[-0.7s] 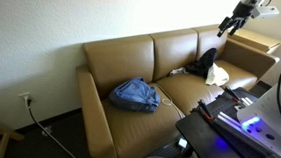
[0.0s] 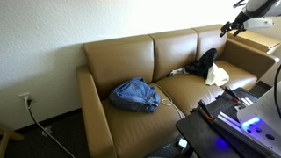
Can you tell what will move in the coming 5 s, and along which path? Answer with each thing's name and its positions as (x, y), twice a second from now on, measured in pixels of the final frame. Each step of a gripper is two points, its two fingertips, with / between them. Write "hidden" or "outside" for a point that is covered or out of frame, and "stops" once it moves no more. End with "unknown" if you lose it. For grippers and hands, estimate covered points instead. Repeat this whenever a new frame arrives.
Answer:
gripper: (234, 35)/(222, 36) (243, 43)/(230, 44) (248, 44)/(235, 47) (244, 54)/(231, 57) (240, 58)/(227, 59) (234, 60)/(222, 62) (222, 71)/(212, 71) (215, 72)/(206, 70) (222, 70)/(212, 70) (224, 71)/(215, 71) (222, 72)/(213, 73)

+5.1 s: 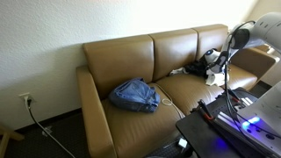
white cloth: (217, 76) (219, 78) (220, 79) (222, 84) (218, 80) (213, 73) (206, 72) (198, 74) (191, 77) (186, 83) (184, 90)
gripper: (223, 74)/(213, 75) (222, 78)/(215, 78) (220, 80)/(219, 80) (229, 98)/(228, 98) (220, 88)/(220, 88) (212, 62)/(212, 62) (208, 46)/(208, 46) (198, 48)/(198, 48) (179, 59)/(179, 59) (166, 77)/(166, 77) (164, 85)/(158, 86)

